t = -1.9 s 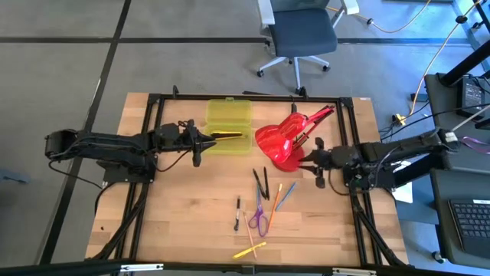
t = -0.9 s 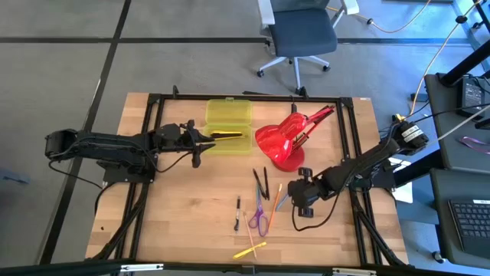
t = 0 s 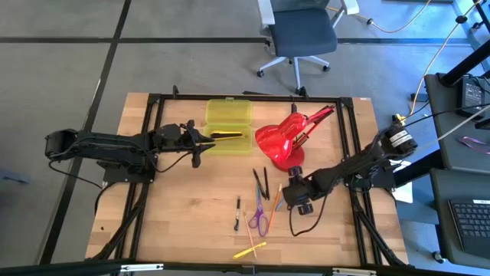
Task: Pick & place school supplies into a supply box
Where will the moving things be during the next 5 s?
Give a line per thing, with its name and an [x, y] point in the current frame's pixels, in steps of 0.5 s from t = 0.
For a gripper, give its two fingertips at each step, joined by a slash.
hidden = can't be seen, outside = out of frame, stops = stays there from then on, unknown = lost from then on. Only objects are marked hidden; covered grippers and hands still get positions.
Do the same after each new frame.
blue pen: [286, 196] [285, 199] [285, 199] [283, 198] [267, 189] [252, 179] [249, 177] [249, 176] [249, 176] [248, 175] [242, 166]
robot's left gripper: [215, 141]/[215, 144] [215, 141]/[215, 144] [215, 141]/[215, 144] [217, 146]/[217, 149] [229, 155]/[229, 161] [242, 167]/[241, 172] [243, 170]/[241, 175] [242, 172]/[241, 177] [241, 171]/[240, 176] stops
robot's right gripper: [292, 196]/[290, 187] [293, 196]/[292, 192] [294, 197]/[294, 196] [290, 199]/[290, 198] [258, 185]/[257, 183] [247, 178]/[247, 176] stops

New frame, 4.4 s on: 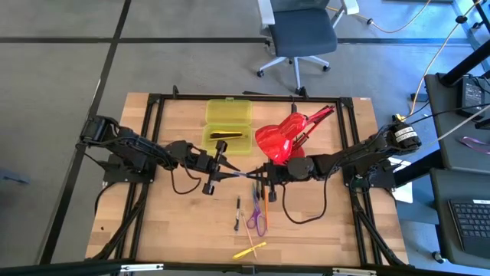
blue pen: [249, 176] [243, 168] [237, 156] [228, 138] [223, 138] [222, 140] stops
robot's left gripper: [240, 171]/[239, 175] [240, 172]/[239, 173] [245, 153]/[245, 154] [238, 130]/[238, 131] [233, 131]/[233, 131] [232, 136]/[232, 137] [231, 138]/[231, 138] stops
robot's right gripper: [247, 177]/[247, 175] [247, 178]/[247, 175] [255, 176]/[256, 167] [257, 176]/[258, 167] [258, 177]/[260, 168] [262, 187]/[263, 178] [266, 187]/[269, 181] stops

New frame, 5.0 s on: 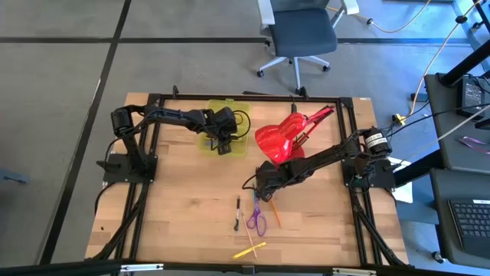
orange pencil: [273, 204] [277, 202] [283, 194] [271, 188] [260, 183] [251, 178] [249, 177] stops
robot's left gripper: [230, 135]/[231, 141] [233, 134]/[234, 140] [233, 125]/[234, 131] [231, 118]/[233, 125] [231, 134]/[232, 141] [235, 162]/[234, 169] [244, 177]/[242, 184] [251, 178]/[249, 186] [251, 179]/[249, 184] [251, 182]/[250, 183] [251, 179]/[251, 180]
robot's right gripper: [266, 187]/[270, 182] [268, 186]/[270, 182] [269, 185]/[269, 183] [268, 183]/[268, 182] [252, 177]/[252, 175] [239, 176]/[239, 174] [239, 177]/[239, 174] [239, 178]/[238, 175] [238, 180]/[238, 177] [238, 182]/[238, 179] [242, 188]/[240, 178]

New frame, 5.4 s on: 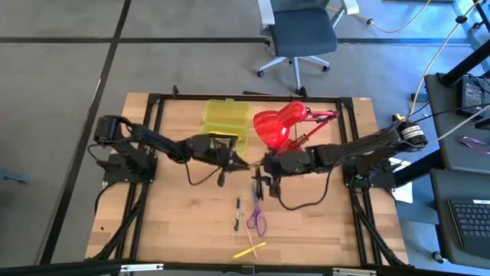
orange pencil: [244, 166] [233, 142] [227, 138] [224, 140] stops
robot's left gripper: [251, 164]/[251, 164] [234, 140]/[234, 141] [226, 135]/[226, 135] [224, 140]/[224, 141] [223, 141]/[224, 143] [223, 140]/[224, 143] [224, 140]/[225, 143] [225, 136]/[226, 139] [227, 138]/[228, 141] stops
robot's right gripper: [253, 184]/[253, 173] [261, 186]/[262, 176] [263, 188]/[263, 178] [263, 188]/[263, 179] [259, 188]/[262, 180] [260, 186]/[263, 180] [259, 185]/[263, 180] [261, 185]/[264, 180] [265, 182]/[266, 181] stops

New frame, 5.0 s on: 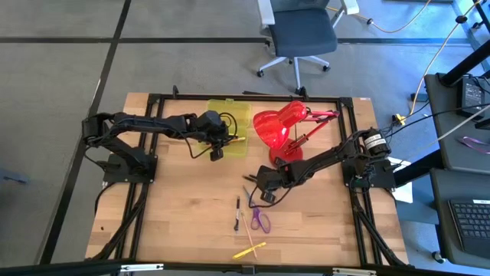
black pen: [263, 181] [256, 177] [249, 172] [239, 175] [237, 176] [237, 174] [237, 172] [237, 169] [236, 166] [234, 159] [231, 147]
robot's left gripper: [228, 140]/[229, 144] [236, 145]/[236, 149] [238, 154]/[237, 158] [233, 165]/[232, 169] [234, 164]/[233, 168] [236, 164]/[233, 172] [234, 162]/[230, 173] [232, 161]/[229, 172] [234, 165]/[233, 169] [237, 161]/[237, 163] [248, 142]/[248, 143]
robot's right gripper: [267, 182]/[267, 181] [270, 178]/[270, 176] [248, 174]/[249, 172] [238, 176]/[238, 173] [233, 176]/[233, 173] [232, 178]/[232, 175] [232, 171]/[231, 169] [232, 169]/[232, 167] [232, 169]/[232, 167] [239, 173]/[238, 166] [255, 174]/[257, 164]

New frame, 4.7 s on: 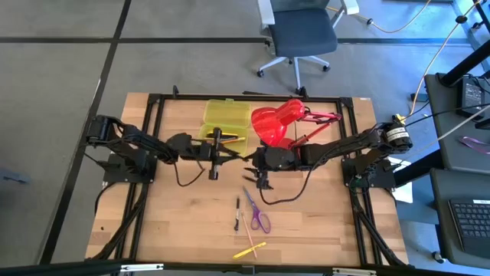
black pen: [233, 156] [230, 142] [225, 137] [222, 140] stops
robot's left gripper: [240, 152]/[240, 154] [246, 138]/[246, 140] [234, 135]/[234, 136] [230, 137]/[230, 138] [227, 141]/[227, 143] [227, 140]/[227, 144] [228, 133]/[229, 140] [231, 131]/[233, 138] [232, 131]/[234, 138] [230, 137]/[232, 144] [228, 144]/[229, 151]
robot's right gripper: [245, 171]/[246, 162] [259, 175]/[261, 165] [261, 174]/[263, 165] [266, 178]/[268, 169] [269, 181]/[271, 172] [267, 188]/[268, 179] [266, 190]/[267, 181] [267, 189]/[267, 183] [269, 187]/[269, 184] [267, 186]/[268, 184] [264, 181]/[265, 178]

